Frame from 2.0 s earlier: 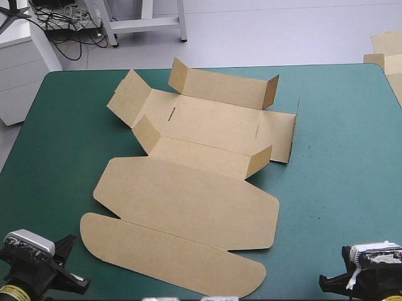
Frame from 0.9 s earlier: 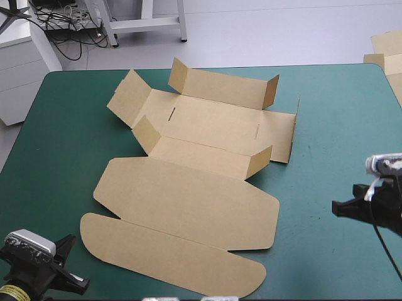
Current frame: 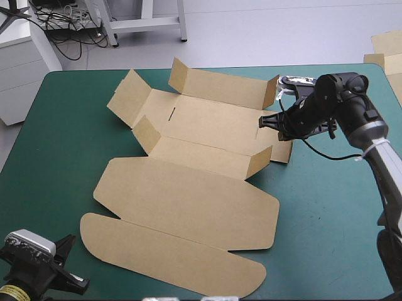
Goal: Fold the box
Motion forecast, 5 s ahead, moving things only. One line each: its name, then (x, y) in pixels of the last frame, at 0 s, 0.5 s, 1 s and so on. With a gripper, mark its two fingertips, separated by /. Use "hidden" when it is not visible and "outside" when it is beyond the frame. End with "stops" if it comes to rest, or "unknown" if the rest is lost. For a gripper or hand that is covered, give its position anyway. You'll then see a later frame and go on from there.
brown cardboard box: (192, 176) (192, 176) (192, 176) (193, 177) (201, 184) (217, 187) (205, 202) (193, 216) stops
right gripper: (281, 137)/(312, 137) (260, 143)/(288, 149) (246, 156)/(268, 163) (245, 163)/(257, 165) (255, 163)/(259, 162) (258, 151)/(261, 150) (227, 153)/(229, 151) (198, 154)/(199, 151) (229, 124)/(235, 130) (261, 99)/(274, 113) (311, 148)/(333, 155)

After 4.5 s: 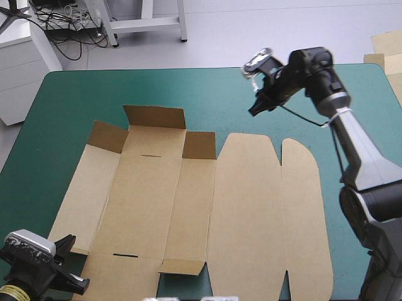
left gripper: (29, 233)/(74, 236) (29, 226)/(74, 231) (29, 220)/(74, 225) (30, 137)/(68, 148) (3, 106)/(21, 115) (0, 119)/(6, 124) (1, 131)/(17, 131) (32, 146)/(51, 161) (69, 180)/(86, 196) (73, 183)/(99, 202) (78, 185)/(112, 208)
right gripper: (258, 96)/(270, 110) (308, 145)/(329, 153) (357, 195)/(389, 195) (364, 206)/(399, 207) (363, 209)/(399, 211) (363, 209)/(399, 211) (363, 209)/(399, 211) (360, 209)/(396, 211) stops

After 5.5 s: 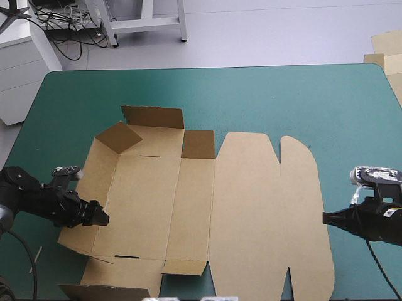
brown cardboard box: (196, 215) (199, 214) (197, 215) (203, 211) (210, 207) (218, 204) (232, 204) (239, 207) stops
left gripper: (75, 201)/(108, 221) (86, 216)/(94, 226) (88, 216)/(93, 221) (117, 185)/(122, 189) (146, 154)/(150, 157) (174, 130)/(177, 133) (196, 130)/(198, 134) (205, 135)/(207, 139) (207, 144)/(208, 149) stops
right gripper: (358, 209)/(394, 211) (353, 209)/(388, 213) (353, 209)/(388, 213) (353, 209)/(388, 213) (353, 209)/(388, 213) (353, 209)/(387, 214) (351, 209)/(384, 215) (349, 207)/(379, 217) (346, 206)/(364, 222) (337, 204)/(338, 230) (339, 193)/(337, 220)

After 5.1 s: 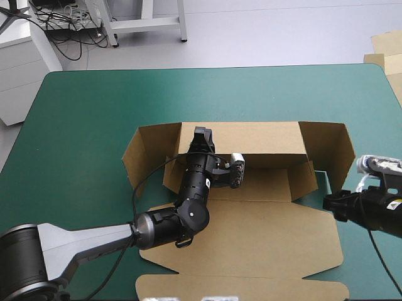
right gripper: (340, 192)/(337, 218) (358, 104)/(352, 132) (330, 101)/(354, 107) (315, 115)/(338, 120) (317, 127)/(338, 132) (314, 136)/(328, 146) (309, 145)/(318, 159) (306, 160)/(320, 171) (304, 170)/(323, 181) (303, 172)/(324, 183) (302, 173)/(321, 182)

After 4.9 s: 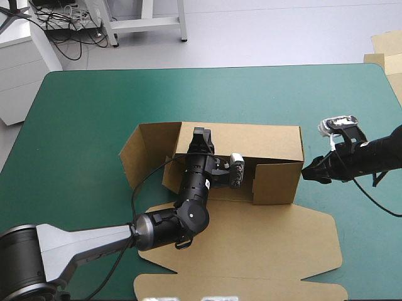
brown cardboard box: (231, 212) (231, 212) (232, 212) (231, 212) (231, 210) (235, 207) (237, 205) (238, 206) (240, 207) (241, 206) (235, 205)
left gripper: (205, 145)/(207, 150) (205, 145)/(207, 150) (205, 145)/(207, 150) (205, 145)/(207, 150) (203, 143)/(205, 148) (199, 140)/(200, 145) (201, 140)/(202, 144) (206, 135)/(206, 147) (211, 130)/(210, 151) (222, 122)/(220, 150) (180, 91)/(193, 126)
right gripper: (302, 172)/(321, 182) (303, 173)/(321, 182) (299, 174)/(315, 184) (288, 175)/(300, 186) (280, 169)/(292, 180) (277, 154)/(288, 171) (285, 145)/(288, 165) (285, 149)/(289, 162) (284, 154)/(289, 158) (282, 153)/(288, 153) (279, 147)/(285, 149)

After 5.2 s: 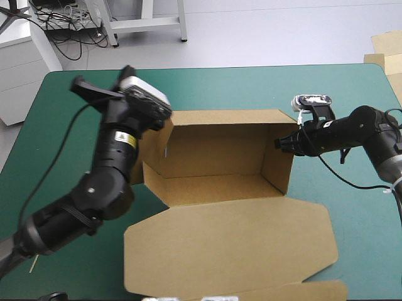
brown cardboard box: (229, 206) (222, 207) (225, 208) (228, 209) (228, 209) (228, 209) (230, 206) (233, 203) (235, 199) (234, 192) (221, 186)
left gripper: (129, 67)/(158, 105) (33, 99)/(71, 108) (25, 116)/(59, 125) (28, 127)/(56, 136) (32, 131)/(57, 141) (36, 134)/(59, 146) (43, 136)/(61, 149) (52, 137)/(65, 153) (61, 138)/(69, 156) (91, 121)/(104, 136) (112, 127)/(122, 141)
right gripper: (276, 144)/(283, 148) (279, 147)/(290, 158) (279, 140)/(289, 150) (279, 133)/(290, 138) (278, 141)/(292, 144) (276, 148)/(294, 151) (278, 148)/(295, 149) (283, 143)/(294, 143) (287, 138)/(294, 136) (289, 131)/(296, 129) (277, 126)/(283, 125)

